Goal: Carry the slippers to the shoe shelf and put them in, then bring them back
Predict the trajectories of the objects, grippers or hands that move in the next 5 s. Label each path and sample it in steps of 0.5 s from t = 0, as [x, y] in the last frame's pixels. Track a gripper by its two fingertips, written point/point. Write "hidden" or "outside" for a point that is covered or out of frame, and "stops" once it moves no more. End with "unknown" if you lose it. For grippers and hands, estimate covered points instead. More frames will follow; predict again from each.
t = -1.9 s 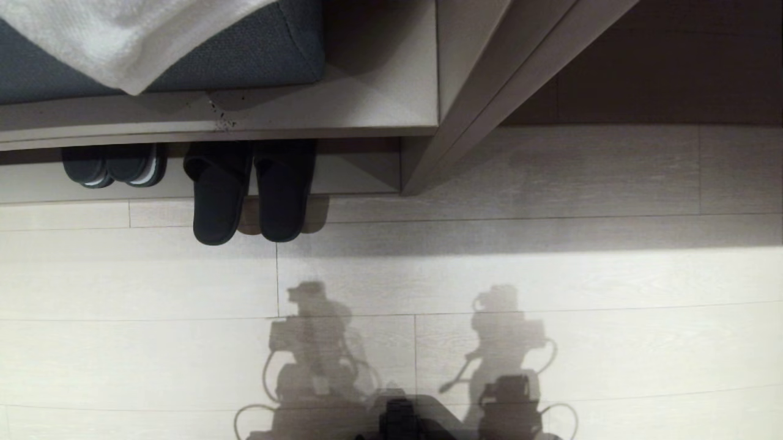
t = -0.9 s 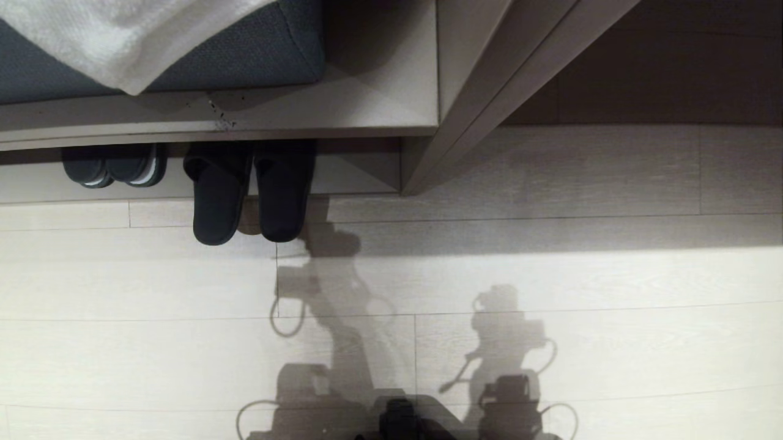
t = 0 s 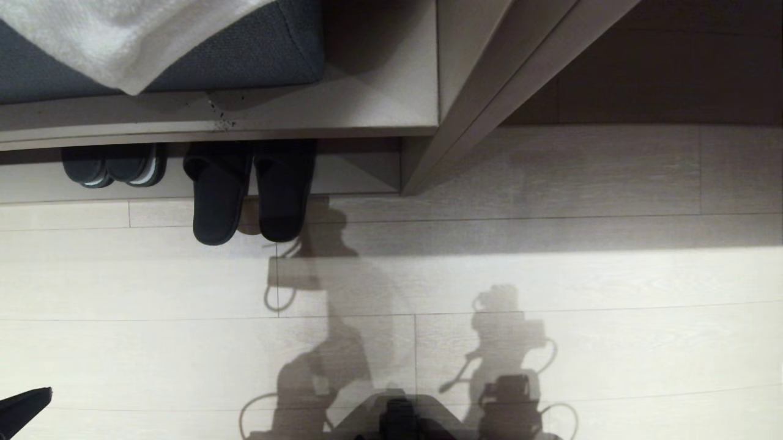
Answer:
robot's left gripper: [41, 378]/[45, 378] [101, 360]/[104, 361] [127, 354]/[130, 354] [148, 337]/[151, 337] [163, 343]/[165, 343] [151, 346]/[181, 344] [152, 354]/[202, 352] [172, 348]/[224, 347] [189, 342]/[240, 343] [206, 338]/[254, 340] [209, 312]/[260, 313]

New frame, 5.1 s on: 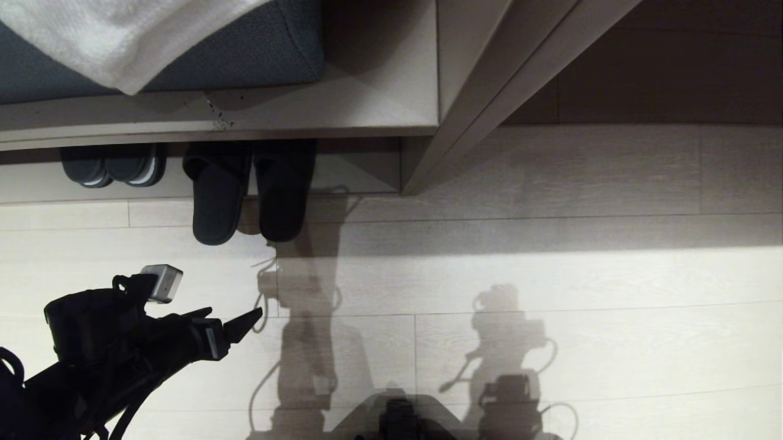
robot's left gripper: [209, 306]/[260, 307] [218, 277]/[268, 278] [218, 257]/[268, 258] [223, 252]/[271, 252] [219, 229]/[268, 227] [216, 227]/[266, 224] [219, 216]/[268, 214] [165, 186]/[220, 178] [169, 222]/[222, 212] [195, 238]/[245, 228] [219, 223]/[266, 214]

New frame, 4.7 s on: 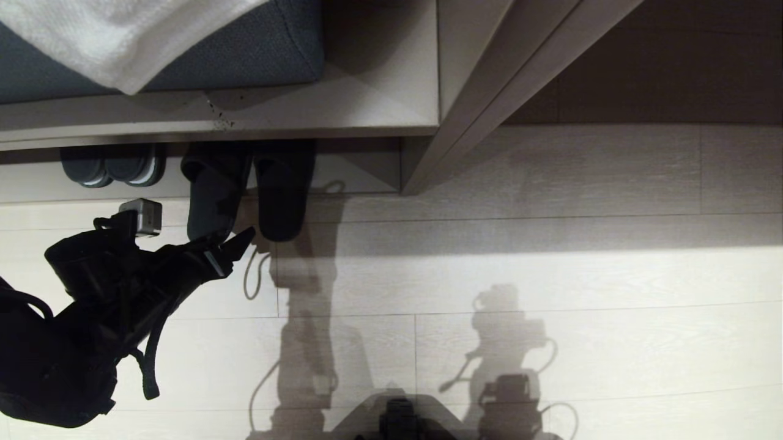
robot's left gripper: [203, 235]/[251, 226] [224, 217]/[271, 208] [210, 201]/[256, 189] [214, 184]/[260, 172] [188, 174]/[236, 156] [171, 158]/[220, 138] [191, 173]/[239, 155] [198, 177]/[245, 159] [199, 173]/[245, 154] [204, 167]/[250, 149] [204, 167]/[250, 148]

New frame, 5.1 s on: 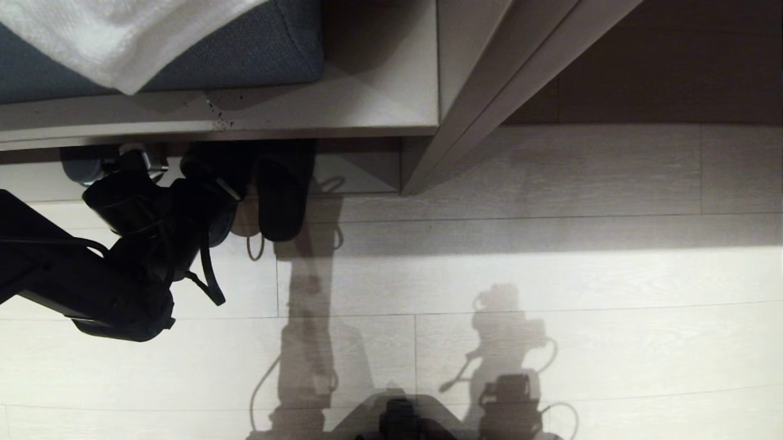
black slipper: [284, 183] [285, 183] [284, 182] [280, 177] [275, 172] [274, 169] [272, 167] [274, 165] [281, 165] stops
robot's left gripper: [206, 167]/[251, 148] [218, 168]/[262, 150] [224, 161]/[267, 143] [232, 153]/[274, 136] [218, 142]/[261, 125] [215, 137]/[258, 120] [218, 138]/[262, 121] [225, 140]/[263, 126] [245, 135]/[247, 134] [244, 134]/[246, 133] [225, 127]/[227, 126]

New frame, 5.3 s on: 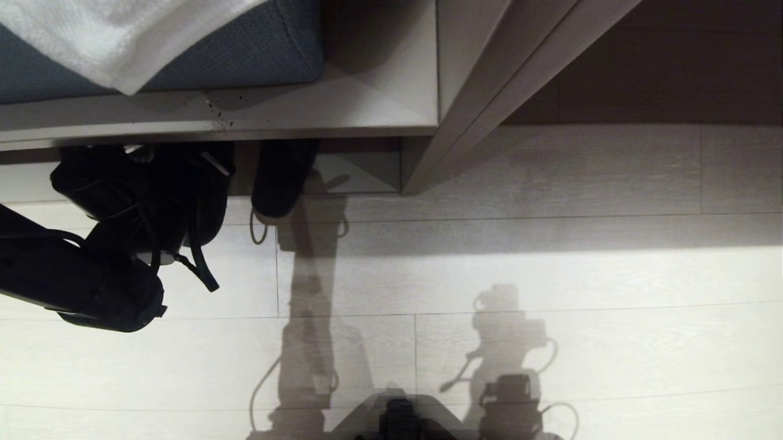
black slipper: [199, 185] [231, 182] [241, 181] [241, 181] [241, 181] [242, 181] [243, 181] [243, 181] [243, 178] stops
robot's left gripper: [211, 127]/[213, 126] [218, 140]/[234, 133] [216, 156]/[251, 143] [202, 164]/[246, 148] [219, 185]/[263, 171] [235, 192]/[278, 177] [243, 181]/[284, 167] [238, 163]/[280, 144] [240, 154]/[281, 135] [236, 146]/[276, 126] [231, 144]/[273, 125]

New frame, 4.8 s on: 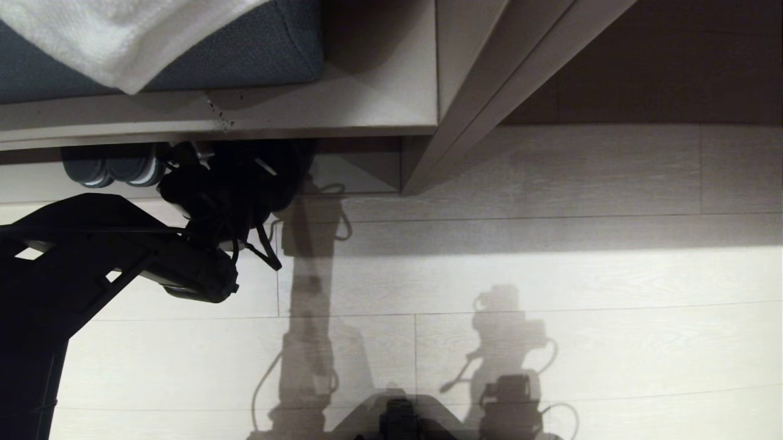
black slipper: [243, 174] [239, 172] [231, 172] [228, 172] [228, 172] [228, 171] [228, 169] [231, 161] [232, 152] stops
black slipper: [284, 161] [281, 161] [279, 160] [278, 159] [278, 159] [278, 159] [278, 159] [279, 152] [280, 137] [280, 138] [276, 142]
robot's left gripper: [234, 145]/[274, 126] [228, 142]/[270, 122] [221, 137]/[263, 117] [200, 141]/[246, 118] [204, 148]/[250, 127] [217, 141]/[260, 120] [226, 140]/[267, 120] [230, 135]/[270, 116] [235, 108]/[278, 92] [239, 111]/[269, 101] [247, 119]/[249, 118]

